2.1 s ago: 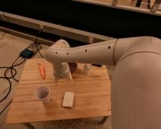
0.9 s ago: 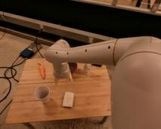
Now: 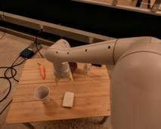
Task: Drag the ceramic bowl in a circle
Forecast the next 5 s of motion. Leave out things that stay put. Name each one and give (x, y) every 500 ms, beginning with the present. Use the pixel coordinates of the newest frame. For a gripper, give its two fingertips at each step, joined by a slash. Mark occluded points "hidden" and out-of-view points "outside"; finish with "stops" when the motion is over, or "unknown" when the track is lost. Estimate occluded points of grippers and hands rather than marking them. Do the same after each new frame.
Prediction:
robot's right gripper: (57, 85)/(73, 83) (62, 83)/(76, 78) (66, 80)/(77, 73) (66, 77)/(75, 69) (66, 77)/(74, 68) (65, 78)/(72, 69) (66, 79)/(72, 71) (68, 75)/(70, 74) (66, 74)/(67, 73) (60, 74)/(61, 74) (57, 79)/(58, 78)

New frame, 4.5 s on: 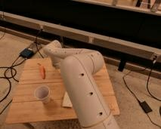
dark purple ceramic bowl: hidden hidden (72, 76) (77, 74) hidden hidden hidden (66, 76) (75, 76) (80, 75) hidden
robot's right gripper: (60, 74)/(61, 74) (57, 79)/(58, 78) (64, 83)/(64, 82) (70, 78)/(71, 77) (69, 73)/(70, 73) (61, 73)/(62, 72) (54, 78)/(54, 77) (58, 85)/(59, 84) (69, 82)/(69, 82) (74, 77)/(75, 76) (67, 72)/(68, 71)

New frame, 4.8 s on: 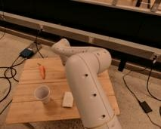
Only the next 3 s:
dark purple ceramic bowl: hidden hidden (61, 74) (65, 75) (71, 75) (72, 74) hidden
robot's right gripper: (72, 73)/(72, 73) (61, 72)/(62, 71) (53, 78)/(53, 77) (58, 84)/(59, 84) (64, 79)/(64, 79) (63, 82)/(68, 75) (60, 84)/(69, 72)

